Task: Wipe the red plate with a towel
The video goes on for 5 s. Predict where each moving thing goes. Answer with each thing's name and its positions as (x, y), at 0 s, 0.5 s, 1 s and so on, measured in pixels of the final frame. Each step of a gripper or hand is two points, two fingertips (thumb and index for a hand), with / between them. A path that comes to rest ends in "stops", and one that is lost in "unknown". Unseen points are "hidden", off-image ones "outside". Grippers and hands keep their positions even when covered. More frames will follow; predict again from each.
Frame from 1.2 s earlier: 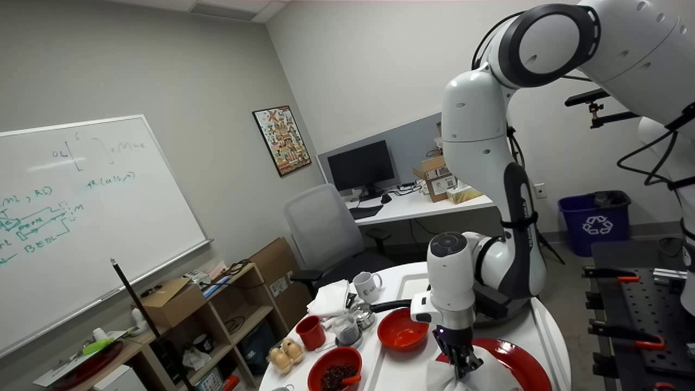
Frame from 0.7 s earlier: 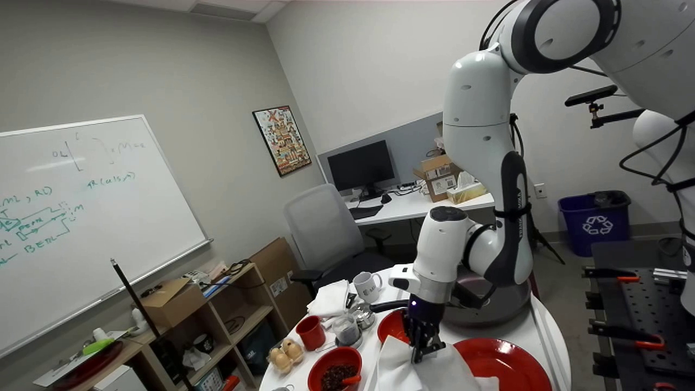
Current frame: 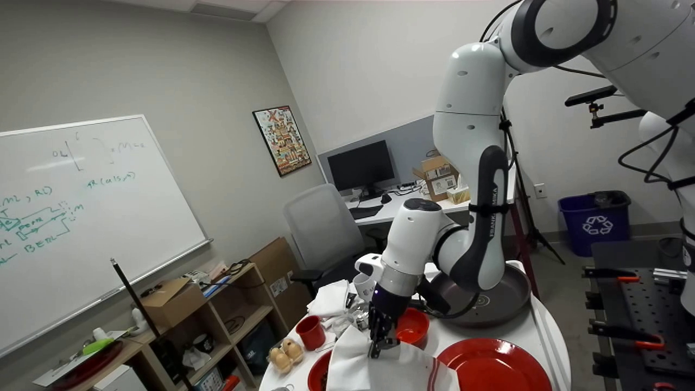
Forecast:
white towel with red stripes: (389, 368) (379, 364) (376, 363) (365, 367) (337, 368) (324, 362) (326, 358) (360, 371) (391, 380) (406, 377) (412, 379)
human hand: outside outside outside outside (654, 32)/(646, 37) (655, 17)/(644, 21) outside outside outside outside outside
gripper: (370, 355)/(371, 357) (357, 350)/(357, 353) (355, 347)/(354, 349) (343, 349)/(342, 351) (325, 352)/(325, 355) (311, 338)/(311, 340) (315, 335)/(315, 337) (363, 367)/(363, 369) (398, 378)/(399, 380) (408, 366)/(409, 368) (422, 380)/(423, 382)

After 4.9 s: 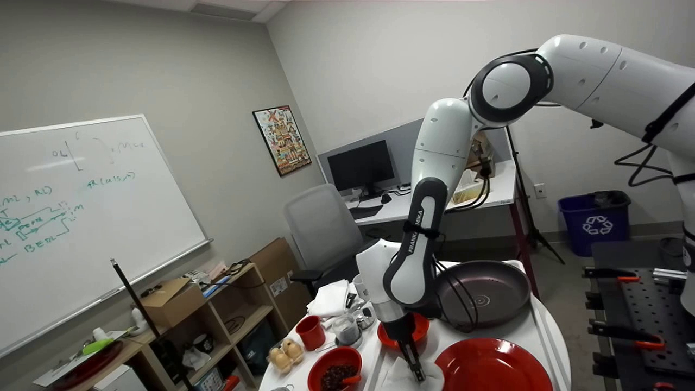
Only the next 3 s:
gripper: (419, 376)/(420, 378) (417, 382)/(418, 384) (410, 381)/outside (400, 363)/outside (389, 335)/(392, 364) (420, 315)/(424, 342) (443, 303)/(448, 328)

